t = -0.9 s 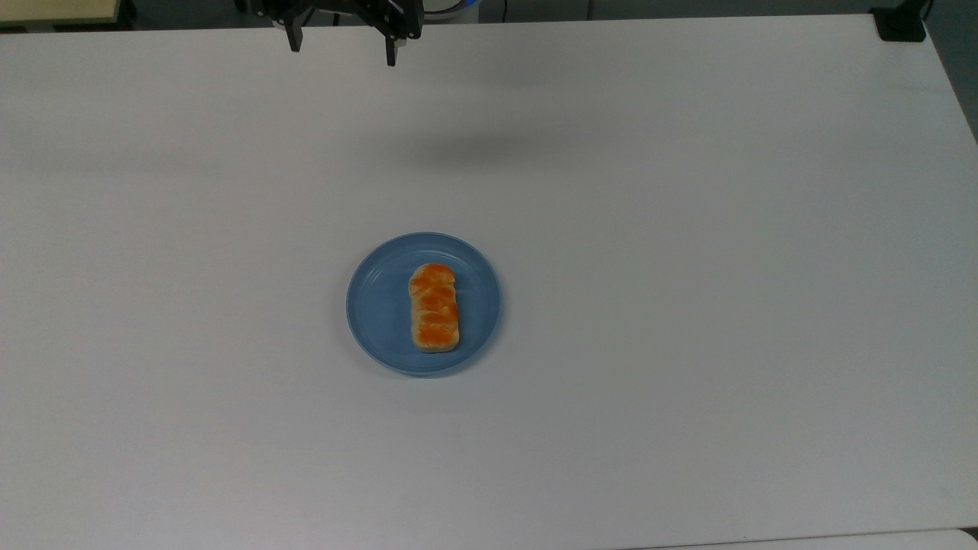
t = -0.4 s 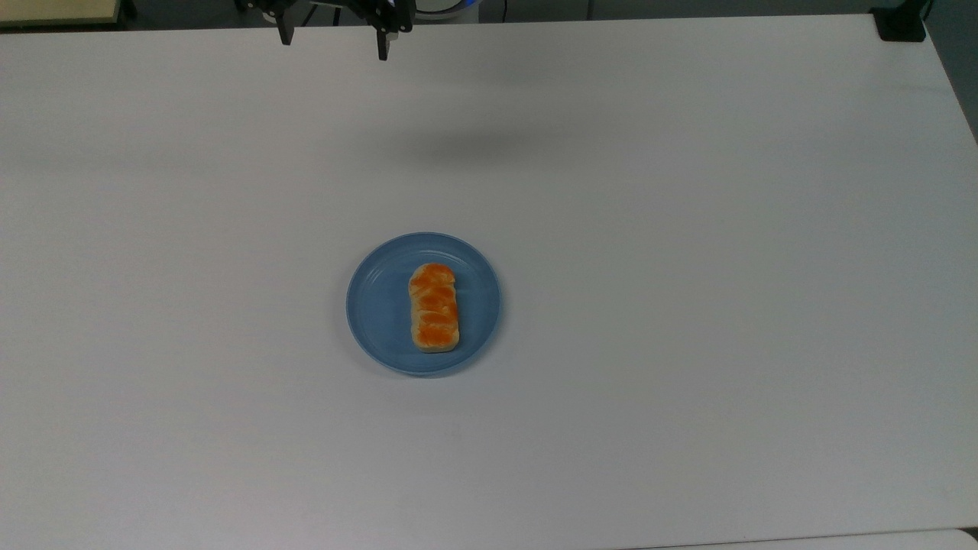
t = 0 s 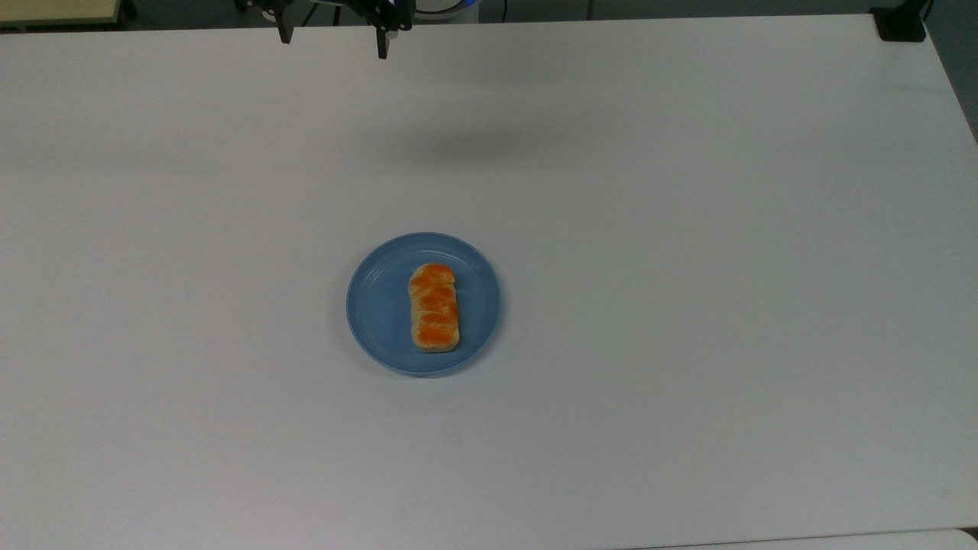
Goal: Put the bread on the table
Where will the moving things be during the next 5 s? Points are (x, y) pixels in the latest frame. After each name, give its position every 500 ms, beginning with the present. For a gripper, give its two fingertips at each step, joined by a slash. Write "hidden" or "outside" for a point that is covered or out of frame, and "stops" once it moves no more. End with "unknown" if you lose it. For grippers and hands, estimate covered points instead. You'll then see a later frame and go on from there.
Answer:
bread loaf: (434, 307) (434, 307) (434, 307) (434, 307) (434, 307) (434, 307) (434, 307) (434, 307) (433, 308) (414, 307) (350, 299)
gripper: (293, 39)/(379, 52) (293, 39)/(380, 52) (299, 51)/(386, 62) (306, 89)/(392, 99) (337, 167)/(419, 173) (381, 237)/(457, 239) (404, 286)/(474, 287) (401, 304)/(469, 307) (412, 316)/(454, 318) (416, 318)/(433, 319) (334, 303)/(353, 304)

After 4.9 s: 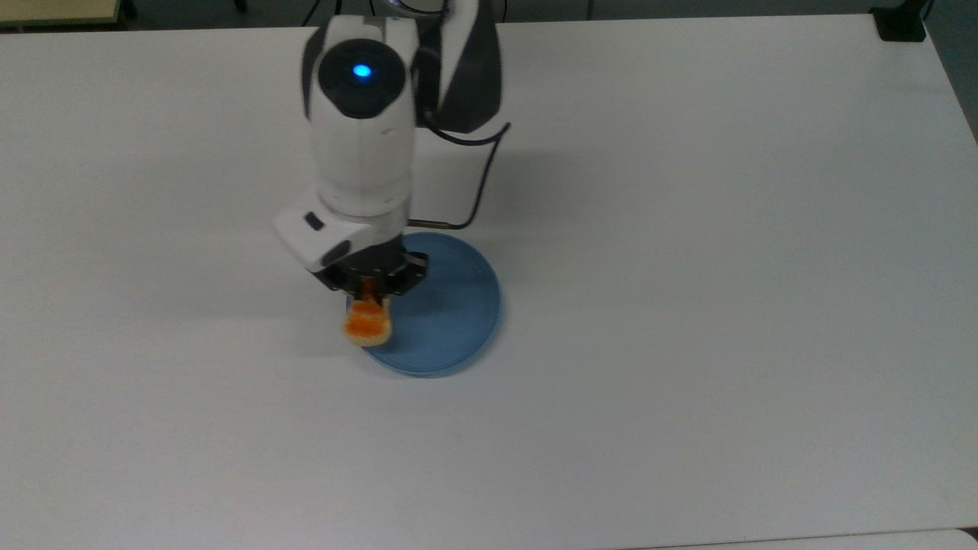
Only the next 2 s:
bread loaf: (368, 299) (288, 299) (230, 301) stops
gripper: (361, 307)/(380, 309) (248, 289)/(269, 291) (204, 305)/(259, 308) (216, 293)/(291, 300) (324, 170)/(406, 186)

